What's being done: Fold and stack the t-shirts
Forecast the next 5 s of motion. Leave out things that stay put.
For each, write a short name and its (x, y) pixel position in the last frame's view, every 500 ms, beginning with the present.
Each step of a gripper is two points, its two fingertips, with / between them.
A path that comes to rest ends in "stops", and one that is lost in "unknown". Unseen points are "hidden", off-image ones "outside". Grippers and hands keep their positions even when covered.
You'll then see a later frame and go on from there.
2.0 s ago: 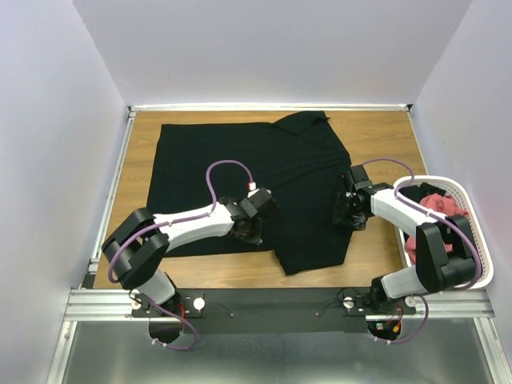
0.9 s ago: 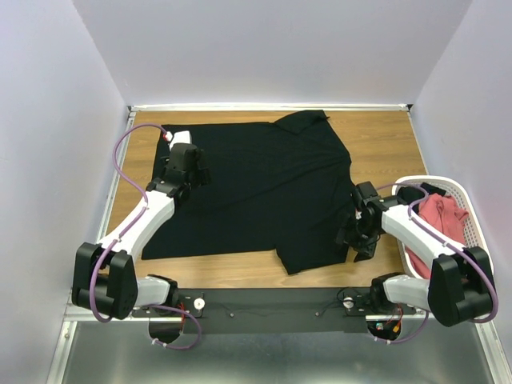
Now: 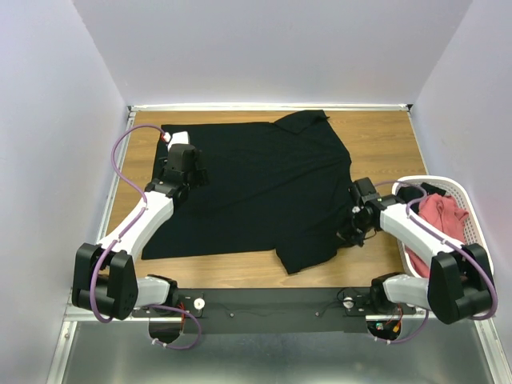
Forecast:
robot's left gripper: (179, 178)/(200, 174) (179, 178)/(201, 174) (219, 186)/(241, 190) (290, 238)/(300, 258) (302, 255)/(305, 273) (301, 265)/(301, 265) (300, 242)/(300, 242) (285, 218)/(285, 218) (279, 208)/(279, 208) stops
robot's right gripper: (335, 245)/(335, 245) (323, 201)/(327, 203) (327, 209)/(341, 214) (329, 221)/(345, 227) (330, 226)/(346, 231) (330, 227)/(346, 232) (328, 228)/(344, 234) (324, 226)/(337, 231) (318, 228)/(329, 233) (313, 225)/(324, 230) (312, 222)/(319, 226)

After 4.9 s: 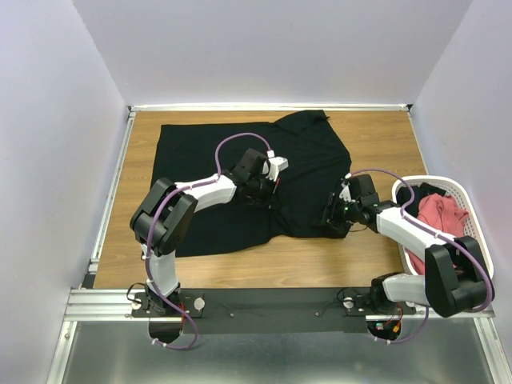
black t-shirt: (250, 185) (250, 185) (250, 186) (254, 193) (256, 198) (257, 201) (257, 201) (256, 201) (256, 209) (257, 215) (257, 215)
robot's left gripper: (280, 207)/(280, 207) (279, 209)/(279, 209) (282, 218)/(282, 218) (292, 265)/(292, 265) (293, 280)/(296, 283) (290, 266)/(299, 282) (219, 199)/(235, 198) (182, 189)/(196, 182) (176, 206)/(189, 197) (158, 167)/(169, 157) (154, 144)/(162, 134)
robot's right gripper: (311, 223)/(320, 227) (315, 222)/(315, 222) (321, 225)/(321, 225) (337, 248)/(337, 248) (339, 263)/(352, 270) (336, 241)/(354, 249) (334, 205)/(349, 212) (328, 178)/(342, 184) (335, 187)/(350, 194) (335, 155)/(351, 162) (329, 160)/(344, 166)

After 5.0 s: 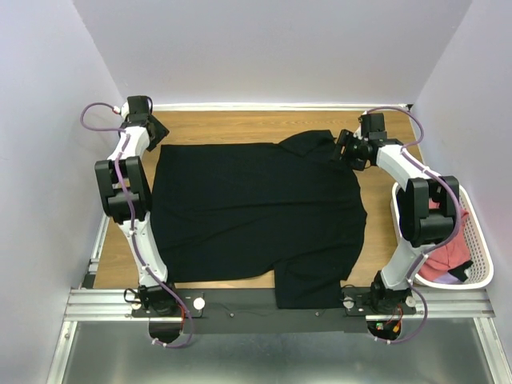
robot's left gripper: (154, 145)/(163, 136) (157, 147)/(165, 139) (159, 147)/(165, 142) (160, 148)/(160, 148) (160, 149)/(160, 149) (159, 148)/(159, 148) (159, 149)/(159, 149) (159, 149)/(159, 149) (159, 148)/(159, 148) (156, 136)/(156, 136) (154, 136)/(154, 136)
robot's right gripper: (329, 160)/(344, 166) (324, 163)/(339, 169) (324, 163)/(338, 169) (322, 164)/(337, 169) (327, 138)/(340, 145) (331, 135)/(340, 142) (330, 134)/(337, 139) (329, 135)/(333, 139) (333, 132)/(333, 132) (343, 103)/(343, 103) (345, 109)/(345, 109)

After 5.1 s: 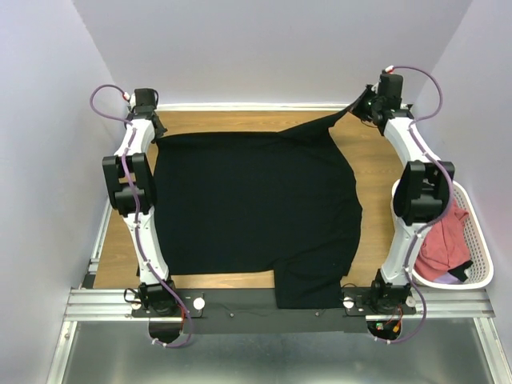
black t-shirt: (255, 207) (255, 214) (255, 220) stops
robot's left gripper: (154, 138)/(154, 138) (153, 146)/(153, 146) (152, 157)/(152, 157) (156, 178)/(156, 178) (157, 181)/(157, 181) (156, 182)/(156, 182) (156, 182)/(156, 182) (155, 182)/(155, 182) (155, 186)/(156, 185) (138, 185)/(157, 171) (153, 173)/(165, 165)
robot's right gripper: (348, 109)/(348, 109) (354, 128)/(354, 128) (359, 149)/(359, 149) (356, 194)/(356, 194) (353, 203)/(353, 203) (354, 192)/(354, 192) (346, 218)/(346, 218) (348, 210)/(348, 210) (348, 221)/(348, 222) (345, 201)/(359, 210) (342, 164)/(351, 170)

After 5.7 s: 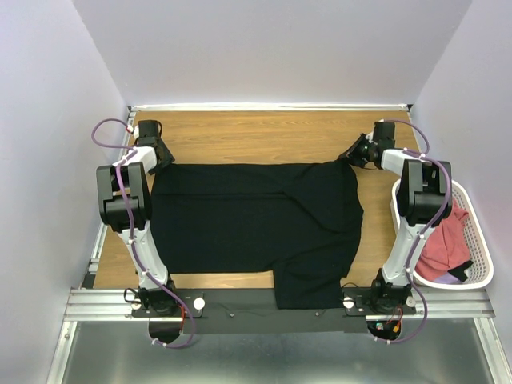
robot's left gripper: (156, 169)/(167, 163) (155, 169)/(166, 162) (149, 167)/(168, 156) (154, 168)/(178, 158) (147, 192)/(163, 179) (154, 189)/(161, 181) (156, 190)/(161, 185) (156, 189)/(156, 189) (145, 199)/(161, 185) (144, 182)/(166, 170) (149, 183)/(173, 173)
robot's right gripper: (340, 157)/(340, 157) (352, 156)/(352, 156) (351, 148)/(357, 153) (309, 181)/(312, 181) (309, 191)/(312, 191) (310, 191)/(313, 191) (311, 193)/(314, 193) (312, 194)/(315, 194) (311, 196)/(314, 196) (293, 205)/(297, 204) (302, 198)/(306, 197)

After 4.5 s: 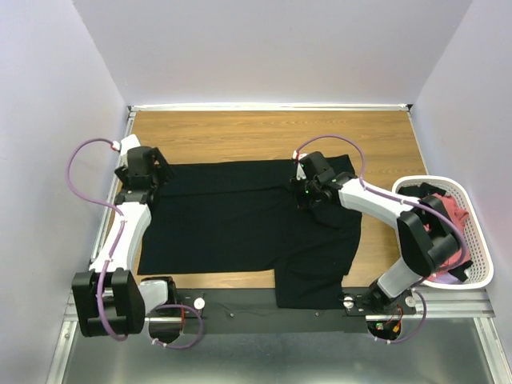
robot's left gripper: (142, 182)/(164, 170) (149, 183)/(173, 173) stops
robot's right gripper: (293, 205)/(297, 204) (301, 199)/(305, 198) (309, 192)/(314, 190) (312, 187)/(317, 185) (300, 196)/(305, 194) (311, 201)/(317, 199) (315, 196)/(321, 194) (310, 199)/(315, 197) (310, 205)/(315, 203) stops

